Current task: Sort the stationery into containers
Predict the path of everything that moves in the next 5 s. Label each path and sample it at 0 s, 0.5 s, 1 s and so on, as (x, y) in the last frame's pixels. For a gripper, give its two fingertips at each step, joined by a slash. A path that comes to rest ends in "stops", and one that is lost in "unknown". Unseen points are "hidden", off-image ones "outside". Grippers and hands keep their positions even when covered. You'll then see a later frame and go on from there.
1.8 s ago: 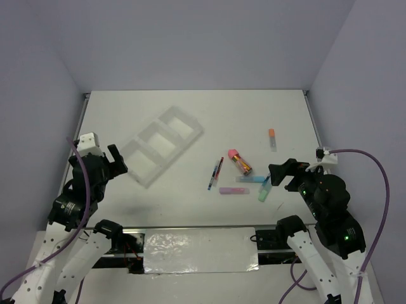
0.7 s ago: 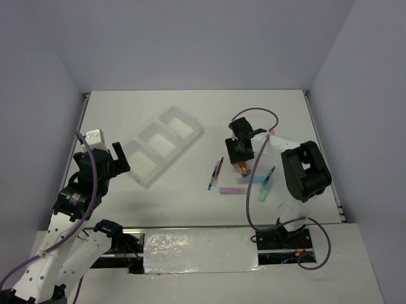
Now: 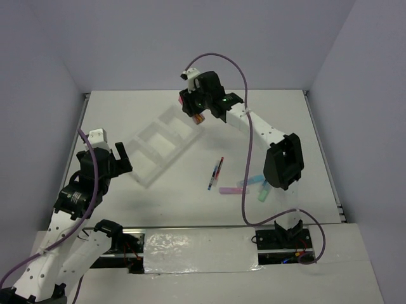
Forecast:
pink-capped tube of pencils: (192, 110) (184, 120) (180, 125) (180, 125) (180, 125) (180, 125) (180, 125) hidden hidden hidden (180, 125)
red pen: (219, 170) (219, 170) (219, 170) (219, 170) (219, 171) (220, 171) (217, 169) (171, 142) (158, 132) (156, 140) (154, 148)
robot's right gripper: (184, 110)/(192, 104) (175, 120)/(182, 115) (175, 113)/(192, 106) (216, 153)/(229, 155) (218, 163)/(227, 165) (220, 168)/(226, 169) (224, 168)/(224, 168) (162, 133)/(162, 133) (157, 122)/(158, 121) (155, 126)/(172, 120) (204, 156)/(213, 156)

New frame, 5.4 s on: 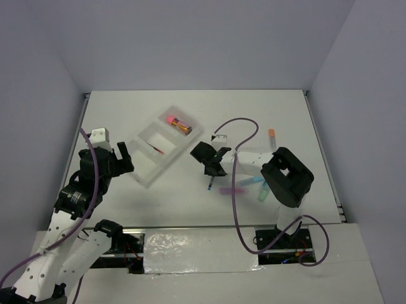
dark blue pen: (213, 177) (201, 169) (180, 149) (166, 139) (164, 144) stops
blue pen with clear cap: (268, 178) (268, 178) hidden hidden hidden (268, 178) (267, 177) (253, 163) (205, 132) (164, 130) (158, 146)
blue highlighter: (251, 181) (251, 181) hidden hidden (251, 181) (251, 181) (248, 179) (244, 175) stops
robot's right gripper: (213, 170)/(221, 170) (204, 165)/(204, 165) (168, 125)/(168, 125) (153, 128)/(167, 122) (224, 134)/(242, 139) (265, 165)/(274, 171) (266, 169)/(272, 173) (266, 160)/(268, 161) (180, 121)/(181, 120) (162, 123)/(163, 122) (148, 115)/(161, 109)

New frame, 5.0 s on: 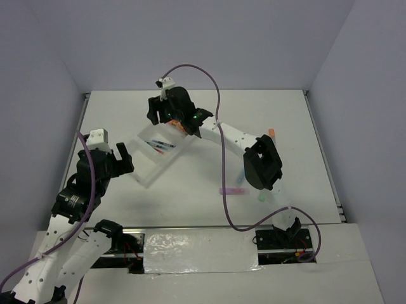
blue highlighter: (244, 175) (244, 175) hidden hidden (244, 175) (244, 175) hidden (239, 174) (209, 169) (136, 146) (135, 159)
robot's left gripper: (106, 160)/(131, 155) (163, 171)/(186, 168) (219, 184)/(237, 172) (218, 193)/(232, 181) (221, 194)/(229, 187) (217, 193)/(233, 183) (230, 171)/(248, 178) (239, 167)/(246, 170) (216, 161)/(222, 163) (123, 142)/(129, 137) (124, 155)/(135, 147)
robot's right gripper: (148, 116)/(160, 110) (233, 138)/(254, 144) (268, 158)/(289, 167) (271, 164)/(292, 171) (269, 165)/(290, 172) (258, 168)/(279, 174) (258, 169)/(279, 174) (263, 166)/(284, 171) (265, 165)/(286, 169) (248, 167)/(269, 169) (241, 167)/(262, 169)

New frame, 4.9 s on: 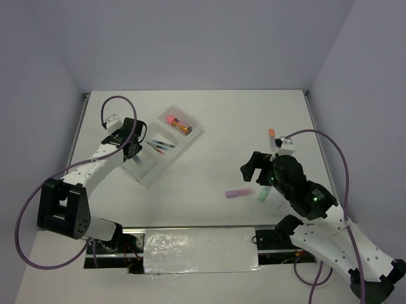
orange highlighter: (272, 140) hidden (272, 140) (272, 139) (213, 140) (185, 150) (176, 158) (164, 157) (137, 160) (147, 159) (147, 159)
robot's left gripper: (125, 153)/(133, 148) (128, 150)/(146, 139) (136, 155)/(158, 152) (139, 158)/(161, 156) (167, 146)/(182, 142) (172, 145)/(183, 141) (170, 144)/(177, 141) (154, 140)/(158, 137) (122, 155)/(135, 144) (122, 143)/(140, 132) (125, 148)/(145, 140)
robot's right gripper: (241, 167)/(262, 169) (258, 142)/(278, 150) (264, 128)/(281, 135) (272, 138)/(275, 140) (206, 138)/(211, 137) (179, 150)/(183, 148) (172, 156)/(175, 154) (174, 151)/(190, 145) (224, 157)/(246, 157) (256, 175)/(272, 183) (260, 183)/(268, 188)

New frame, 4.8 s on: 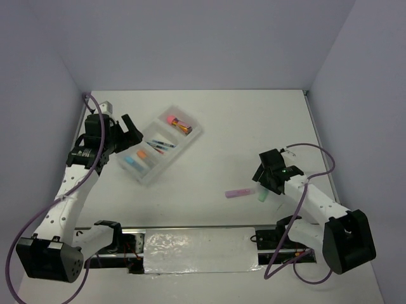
green highlighter: (266, 189) (261, 185) (216, 171) (196, 162) (168, 152) (147, 156) (142, 162) stops
purple-pink highlighter: (240, 193) (237, 191) (237, 191) (237, 191) (237, 191) (237, 191) (237, 191) (235, 190) (174, 168) (141, 162) (136, 164)
robot's left gripper: (122, 143)/(142, 135) (136, 148)/(155, 142) (188, 143)/(200, 142) (192, 144)/(201, 143) (182, 139)/(184, 139) (124, 149)/(132, 142) (118, 151)/(136, 137) (114, 150)/(135, 141) (96, 161)/(119, 151) (80, 167)/(102, 154) (83, 165)/(107, 153)
robot's right gripper: (258, 179)/(273, 188) (259, 181)/(264, 183) (208, 166)/(212, 164) (190, 157)/(195, 156) (186, 155)/(205, 150) (222, 168)/(243, 175) (233, 179)/(250, 192) (229, 187)/(239, 195) (165, 166)/(171, 165) (126, 157)/(133, 152) (141, 156)/(159, 142)

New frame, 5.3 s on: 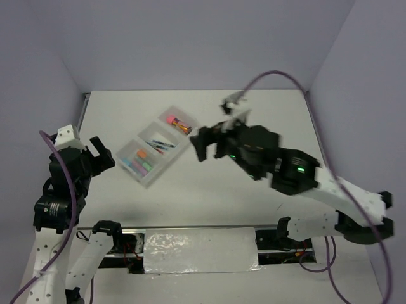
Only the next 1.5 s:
robot's left gripper: (84, 160)/(109, 150) (68, 170)/(96, 160) (63, 177)/(91, 166) (64, 175)/(92, 163)
robot's right gripper: (189, 135)/(215, 123) (280, 155)/(306, 153) (298, 163)/(321, 163) (298, 163)/(321, 163)

